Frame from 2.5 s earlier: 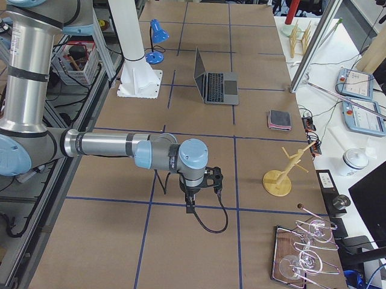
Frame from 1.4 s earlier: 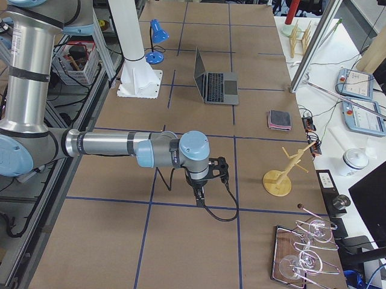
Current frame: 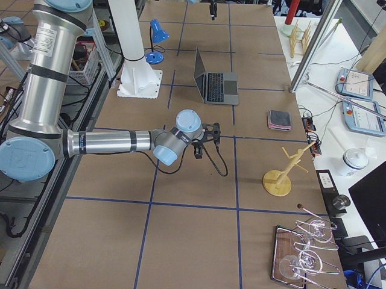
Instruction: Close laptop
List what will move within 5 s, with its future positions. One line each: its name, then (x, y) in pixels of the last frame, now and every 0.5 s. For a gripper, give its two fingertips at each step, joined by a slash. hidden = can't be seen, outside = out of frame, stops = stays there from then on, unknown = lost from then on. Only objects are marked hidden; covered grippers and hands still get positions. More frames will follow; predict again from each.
robot's left gripper: (216, 19)/(214, 22) (211, 28)/(209, 29) (204, 43)/(201, 43) (195, 55)/(192, 55) (192, 59)/(191, 59) (193, 59)/(193, 59) (194, 58)/(194, 58) (195, 58)/(195, 58) (195, 58)/(195, 58) (198, 57)/(198, 57) (204, 55)/(204, 55)
robot's right gripper: (200, 137)/(201, 154) (193, 119)/(193, 136) (184, 105)/(185, 121) (179, 93)/(179, 106) (180, 84)/(180, 88) (181, 80)/(181, 80) (185, 79)/(185, 79) (189, 77)/(189, 77) (192, 76)/(192, 76) (195, 77)/(195, 77) (201, 77)/(201, 77)

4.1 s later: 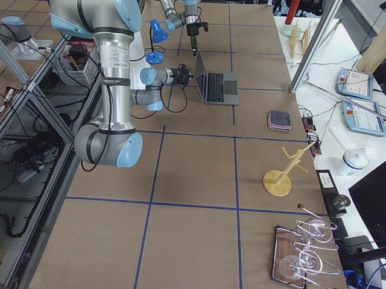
robot's left gripper: (195, 57)/(195, 57) (199, 56)/(199, 56) (204, 55)/(204, 55) (208, 55)/(208, 55) (214, 58)/(214, 58) (217, 60)/(217, 60) (222, 63)/(222, 63) (228, 72)/(228, 72) (226, 73)/(226, 74) (221, 63)/(223, 66) (215, 42)/(214, 48)
robot's right gripper: (193, 76)/(193, 76) (196, 77)/(196, 77) (201, 77)/(201, 77) (206, 78)/(206, 78) (213, 77)/(213, 77) (221, 80)/(221, 80) (227, 85)/(227, 85) (230, 91)/(230, 91) (229, 91)/(228, 94) (225, 88)/(222, 98) (220, 93)/(219, 105)

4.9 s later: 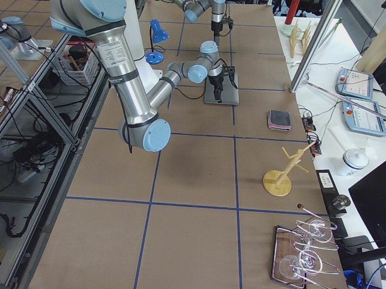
robot's left gripper: (216, 46)/(216, 52) (212, 24)/(209, 30) (213, 4)/(210, 10) outside outside stops
robot's right gripper: (221, 91)/(220, 102) (217, 109)/(219, 121) (208, 142)/(213, 158) (193, 176)/(196, 195) (188, 184)/(189, 205) stops

